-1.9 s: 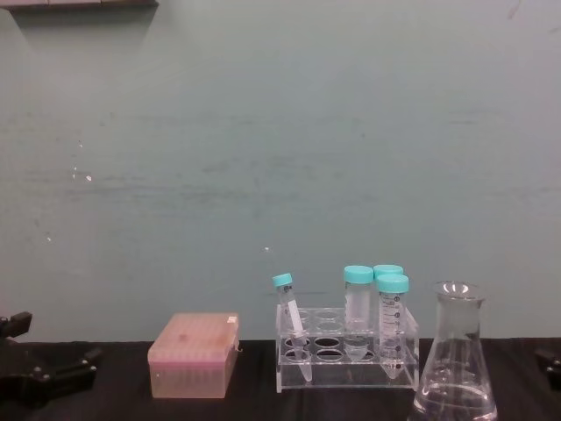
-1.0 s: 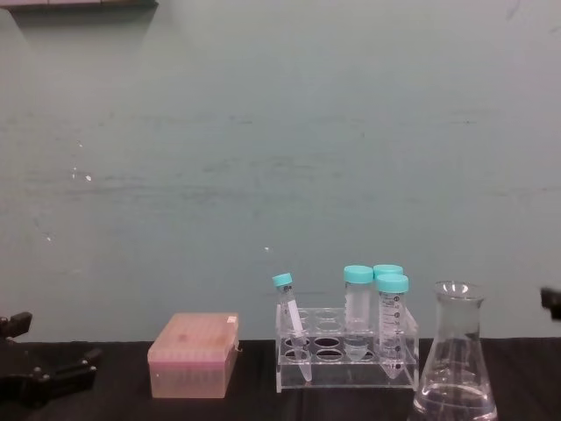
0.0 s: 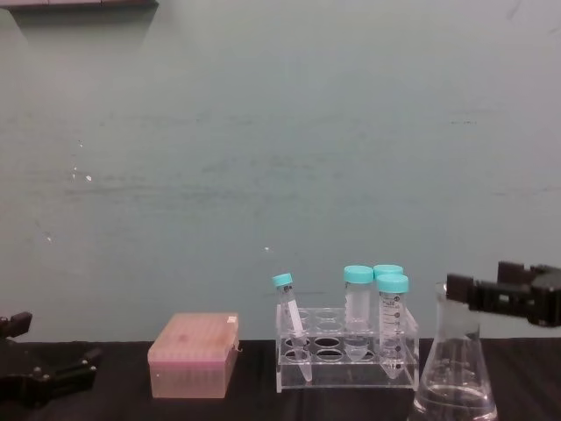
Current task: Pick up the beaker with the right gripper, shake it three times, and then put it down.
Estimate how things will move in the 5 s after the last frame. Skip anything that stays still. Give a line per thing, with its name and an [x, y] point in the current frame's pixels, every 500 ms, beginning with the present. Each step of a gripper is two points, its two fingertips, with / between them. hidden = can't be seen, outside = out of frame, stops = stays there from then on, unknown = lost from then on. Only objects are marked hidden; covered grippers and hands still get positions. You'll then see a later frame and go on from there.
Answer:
right gripper: [450, 287]/[501, 273] [442, 317]/[497, 302] [433, 336]/[492, 322] [422, 339]/[482, 327] [416, 338]/[477, 327] [415, 338]/[476, 327] [414, 333]/[475, 322] [413, 327]/[474, 316] [413, 323]/[472, 313] [414, 324]/[470, 315] [421, 319]/[469, 311]

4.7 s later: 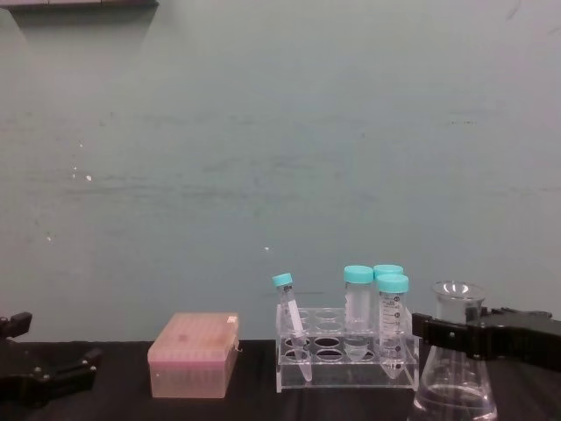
clear glass conical flask with liquid: [455, 365] [462, 361] [470, 357] [474, 343] [479, 329] [492, 327] [535, 314] [559, 288] [552, 293] [536, 313] [531, 320]
right gripper: [415, 325]/[469, 316] [425, 315]/[469, 307] [435, 306]/[470, 299] [454, 278]/[484, 285] [473, 252]/[500, 272] [487, 249]/[513, 268] [509, 264]/[537, 252] [528, 257]/[552, 226] [518, 241]/[550, 228] [507, 250]/[540, 247] [502, 257]/[535, 254]

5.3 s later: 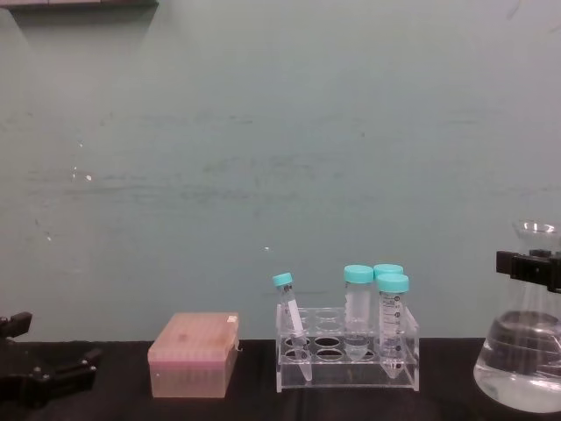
clear glass conical flask with liquid: [529, 325] [507, 321] [470, 303] [508, 288] [546, 273] [559, 263] [549, 282] [539, 299] [536, 305] [533, 311] [484, 270]
right gripper: [499, 261]/[532, 259] [494, 245]/[522, 256] [490, 217]/[505, 256] [513, 224]/[528, 235] [535, 231]/[552, 213] [541, 232]/[559, 200] [522, 231]/[550, 217] [510, 235]/[542, 235] [507, 240]/[539, 241] [503, 246]/[536, 247] [499, 198]/[514, 234]

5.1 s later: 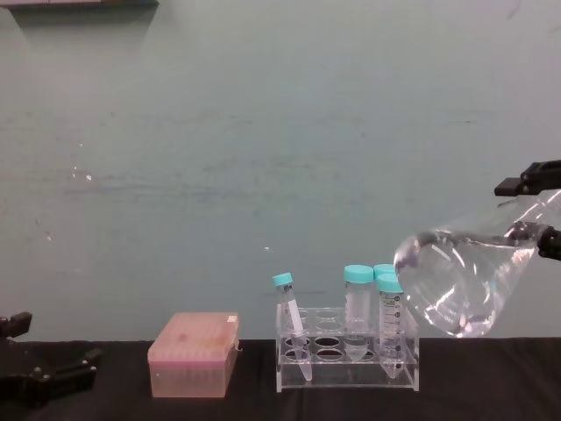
clear glass conical flask with liquid: [474, 261] [480, 284] [531, 295] [552, 299] [559, 289] [559, 296] [539, 301] [529, 311] [528, 317] [527, 320] [518, 332]
right gripper: [498, 189]/[509, 232] [494, 197]/[512, 235] [508, 224]/[536, 232] [517, 249]/[545, 235] [518, 257]/[544, 225] [518, 268]/[539, 233] [508, 238]/[539, 236] [500, 244]/[532, 244] [497, 249]/[530, 249] [495, 253]/[529, 253] [483, 266]/[516, 265]

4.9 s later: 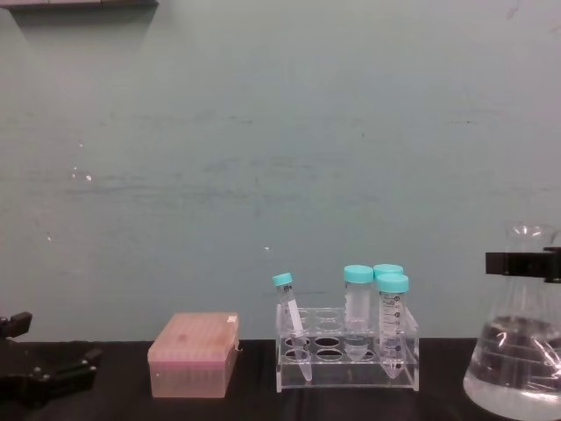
clear glass conical flask with liquid: [522, 330] [498, 339] [483, 347] [475, 354] [472, 359] [467, 360] [462, 361] stops
right gripper: [488, 263]/[522, 263] [463, 276]/[495, 274] [448, 287]/[479, 284] [438, 296]/[471, 294] [436, 305]/[468, 302] [430, 310]/[462, 306] [425, 314]/[457, 310] [421, 317]/[453, 313] [420, 317]/[455, 312] [416, 317]/[460, 310] [411, 318]/[465, 310]

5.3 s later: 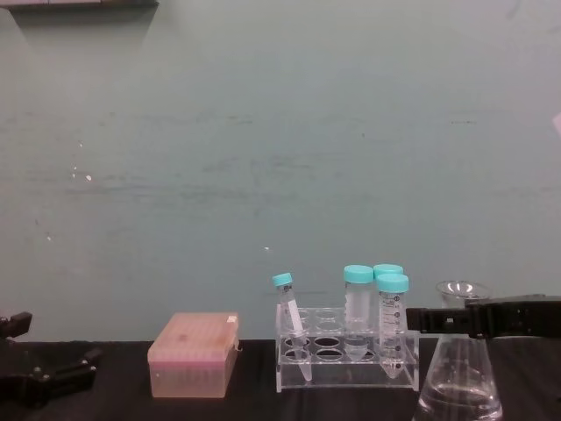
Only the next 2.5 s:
right gripper: [408, 319]/[468, 310] [424, 292]/[481, 286] [446, 257]/[503, 254] [496, 210]/[553, 206] [529, 235]/[559, 231] [529, 238]/[559, 234]

